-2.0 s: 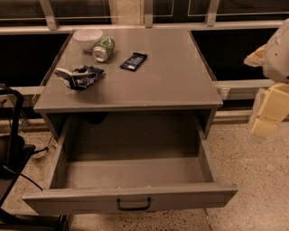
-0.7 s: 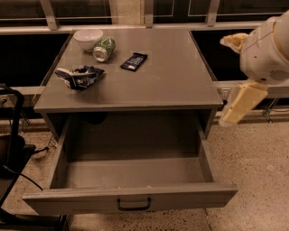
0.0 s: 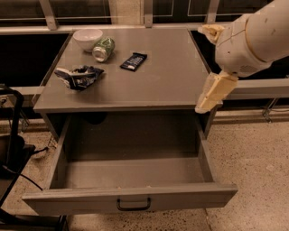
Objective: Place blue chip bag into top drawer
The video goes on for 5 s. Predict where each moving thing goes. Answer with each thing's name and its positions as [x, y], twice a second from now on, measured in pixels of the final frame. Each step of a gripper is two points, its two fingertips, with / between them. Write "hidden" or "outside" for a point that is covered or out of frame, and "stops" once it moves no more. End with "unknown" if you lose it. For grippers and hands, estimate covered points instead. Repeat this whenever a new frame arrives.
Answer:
robot gripper with yellow fingers: [198, 29]/[199, 111] [171, 29]/[174, 107] [154, 30]/[160, 106] [143, 30]/[150, 105] [138, 32]/[144, 103] [130, 33]/[135, 100] [117, 32]/[123, 97] [105, 33]/[112, 96] [93, 37]/[102, 100] [81, 43]/[92, 103] [72, 52]/[84, 106]

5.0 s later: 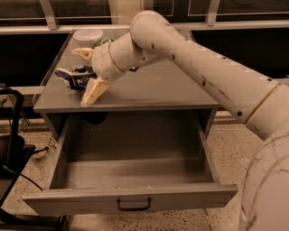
blue chip bag: [79, 78] [79, 78] [78, 78] [77, 79] [76, 79] [73, 80] [70, 86] [71, 101] [75, 123] [76, 126] [80, 133]
robot gripper with yellow fingers: [72, 52]/[84, 106] [71, 67]/[76, 92] [72, 73]/[74, 85] [72, 75]/[73, 82] [71, 74]/[73, 82] [66, 69]/[67, 77] [64, 72]/[65, 79] [62, 85]/[62, 94] [67, 106]/[67, 115] [69, 109]/[69, 118] [74, 118]/[75, 127]

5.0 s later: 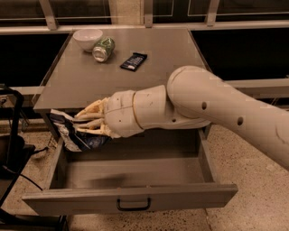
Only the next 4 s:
blue chip bag: [80, 133] [86, 136] [93, 139] [97, 144] [98, 149] [100, 153] [99, 156] [100, 159] [100, 162]
robot gripper with yellow fingers: [74, 118]/[75, 127] [84, 123]/[84, 131] [93, 128]/[94, 135] [99, 133]/[100, 140] [102, 139]/[102, 145] [104, 142]/[103, 149] [104, 145]/[103, 152] [103, 142]/[104, 157] [102, 140]/[104, 162]

